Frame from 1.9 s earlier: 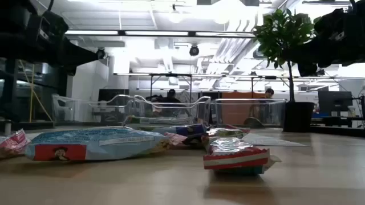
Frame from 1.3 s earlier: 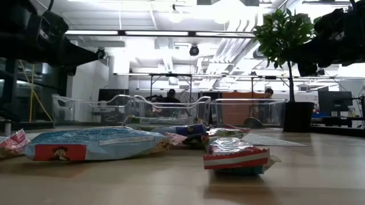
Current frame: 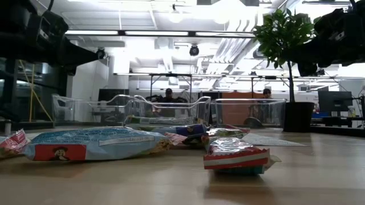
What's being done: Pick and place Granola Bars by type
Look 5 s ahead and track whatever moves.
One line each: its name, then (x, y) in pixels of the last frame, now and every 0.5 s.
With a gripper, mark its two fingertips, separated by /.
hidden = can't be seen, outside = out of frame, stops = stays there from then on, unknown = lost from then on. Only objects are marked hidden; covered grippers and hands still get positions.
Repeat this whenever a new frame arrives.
robot's left gripper: (97, 57)/(97, 57) (97, 57)/(97, 57) (97, 56)/(97, 56) (98, 57)/(98, 57) (98, 39)/(98, 39) (96, 46)/(96, 46) (95, 48)/(95, 48) (94, 53)/(94, 52) (93, 57)/(93, 55) stops
robot's right gripper: (280, 54)/(280, 54) (280, 54)/(280, 54) (280, 54)/(280, 55) (280, 53)/(280, 53) (279, 25)/(279, 26) (232, 25)/(231, 32) (203, 81)/(208, 89) (186, 112)/(194, 119) (184, 118)/(193, 123) (182, 125)/(190, 129) (185, 132)/(193, 135)

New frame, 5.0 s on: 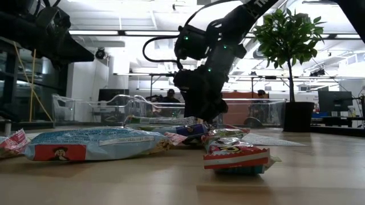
small blue granola bar: hidden hidden (182, 101) (153, 31) (125, 53) (122, 72) (109, 119) (107, 120) stops
robot's left gripper: (93, 60)/(93, 57) (93, 60)/(93, 57) (93, 59)/(93, 57) (93, 60)/(93, 57) (93, 59)/(93, 57) (93, 60)/(93, 58) (93, 60)/(93, 58) (93, 60)/(93, 58) (93, 60)/(93, 58) (90, 67)/(90, 65) (90, 67)/(90, 65)
robot's right gripper: (185, 132)/(193, 135) (190, 134)/(194, 135) (177, 99)/(179, 100) (148, 32)/(149, 33) (118, 55)/(119, 56) (120, 56)/(123, 59) (119, 56)/(124, 60) (130, 55)/(132, 58) (156, 78)/(158, 85) (169, 120)/(173, 125) (179, 134)/(183, 135)

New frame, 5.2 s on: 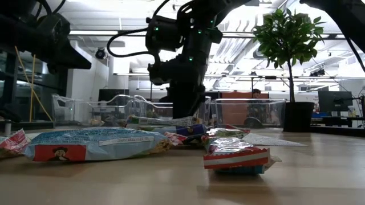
light blue granola bar: hidden (172, 108) (153, 80) (133, 52) (119, 81) (109, 122) stops
robot's right gripper: (177, 130)/(180, 131) (167, 103)/(168, 104) (133, 46)/(134, 47) (131, 48)/(132, 49) (118, 75)/(119, 76) (116, 71)/(119, 74) (132, 38)/(134, 43) (170, 35)/(168, 45) (153, 69)/(160, 83) (168, 114)/(177, 122) (172, 125)/(182, 131)

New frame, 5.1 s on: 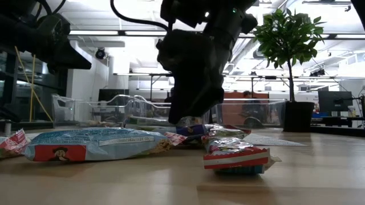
white and green granola bar: (163, 122) (151, 125) (146, 124) (146, 124) (146, 124) (145, 123) (141, 119) (141, 63) (145, 57) (138, 49) (120, 51)
robot's right gripper: (171, 124)/(181, 131) (175, 126)/(184, 133) (149, 105)/(158, 114) (135, 99)/(144, 108) (131, 127)/(141, 134) (134, 139)/(144, 144) (130, 127)/(134, 130) (135, 66)/(137, 66) (147, 57)/(147, 54) (139, 53)/(140, 50) (106, 45)/(108, 46)

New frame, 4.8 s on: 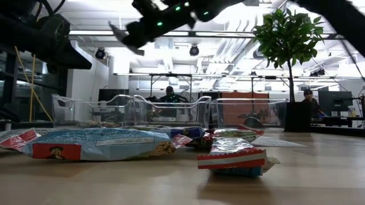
white and green granola bar: (126, 39) (112, 69) (127, 74) (118, 77) (113, 108) (113, 120) stops
robot's left gripper: (90, 68)/(90, 66) (90, 68)/(90, 66) (89, 69)/(90, 67) (89, 69)/(90, 67) (89, 69)/(90, 67) (89, 69)/(90, 67) (89, 69)/(90, 67) (90, 67)/(90, 65) (90, 66)/(90, 64) (88, 65)/(88, 62) (83, 38)/(82, 34)
robot's right gripper: (120, 41)/(122, 41) (108, 69)/(111, 71) (121, 70)/(123, 72) (114, 69)/(117, 72) (113, 66)/(118, 72) (115, 30)/(118, 36) outside/(113, 2) outside outside (280, 4)/(280, 4) (294, 29)/(294, 29)

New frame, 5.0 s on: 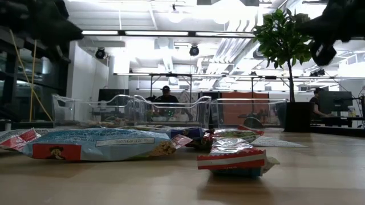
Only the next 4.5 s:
robot's left gripper: (83, 38)/(82, 34) (53, 8)/(53, 8) outside outside outside (32, 18)/(32, 18) (37, 29)/(37, 29) (50, 21)/(50, 21) outside (51, 20)/(51, 20)
robot's right gripper: (294, 29)/(294, 29) (296, 36)/(296, 36) (296, 40)/(296, 40) (294, 42)/(294, 42) (293, 43)/(293, 43) (293, 44)/(293, 44) (292, 46)/(292, 46) stops

